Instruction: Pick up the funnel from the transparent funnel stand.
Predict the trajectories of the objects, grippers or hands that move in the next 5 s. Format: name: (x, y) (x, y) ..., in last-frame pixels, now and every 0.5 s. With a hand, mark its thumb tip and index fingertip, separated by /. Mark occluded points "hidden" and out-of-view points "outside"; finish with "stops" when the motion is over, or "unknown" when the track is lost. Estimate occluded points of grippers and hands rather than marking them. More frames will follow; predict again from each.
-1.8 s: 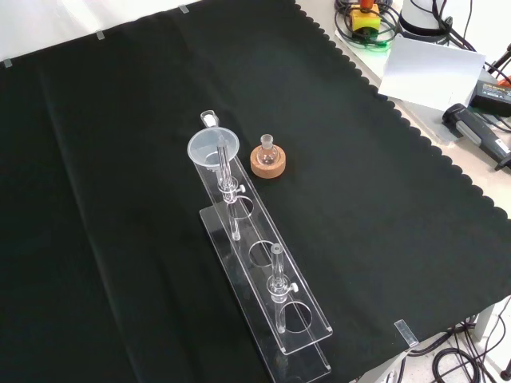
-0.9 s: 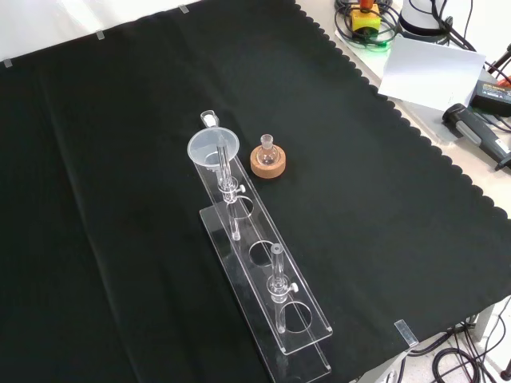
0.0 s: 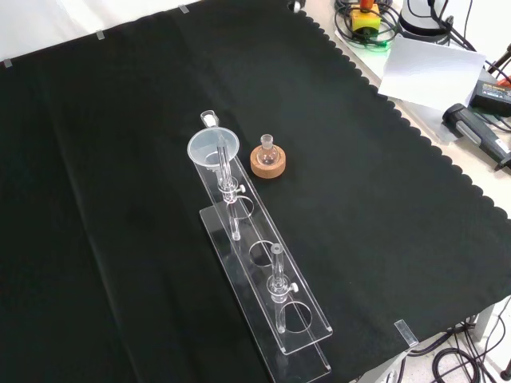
white and black robot hand: (295, 10)/(201, 0) (314, 73)/(214, 50) (301, 87)/(201, 67) (271, 77)/(177, 57) (267, 91)/(176, 73) (268, 104)/(178, 88) (268, 118)/(179, 105) (266, 130)/(177, 120) (264, 137)/(177, 130) (264, 144)/(177, 138) (265, 150)/(177, 146)

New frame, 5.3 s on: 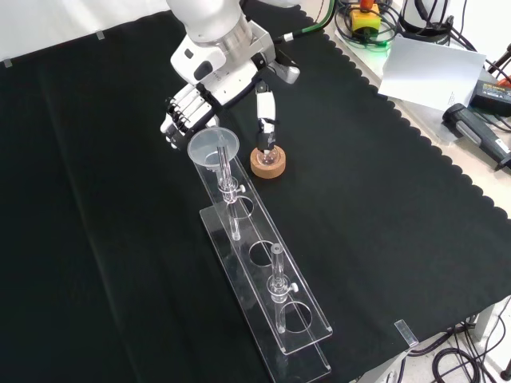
white and black robot hand: (265, 152)/(177, 148) (262, 149)/(176, 146) (258, 152)/(171, 148) (254, 160)/(171, 156) (251, 164)/(171, 160) (248, 166)/(171, 161) (244, 163)/(168, 158) (242, 159)/(166, 156) (241, 163)/(170, 160) (237, 152)/(175, 151) (238, 158)/(172, 156)

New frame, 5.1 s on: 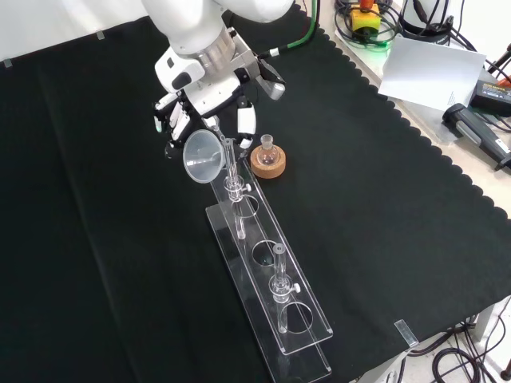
translucent plastic funnel: (206, 156) (216, 148) (214, 146) (212, 144) (209, 136) (204, 118) (201, 94) (204, 68) (208, 51) (214, 36) (219, 21)
white and black robot hand: (239, 160)/(172, 157) (242, 167)/(168, 163) (240, 162)/(171, 159) (239, 158)/(173, 156) (237, 152)/(173, 146) (229, 133)/(167, 124) (225, 111)/(163, 98) (227, 86)/(163, 69) (231, 69)/(167, 50) (236, 54)/(172, 33) (240, 38)/(176, 16)

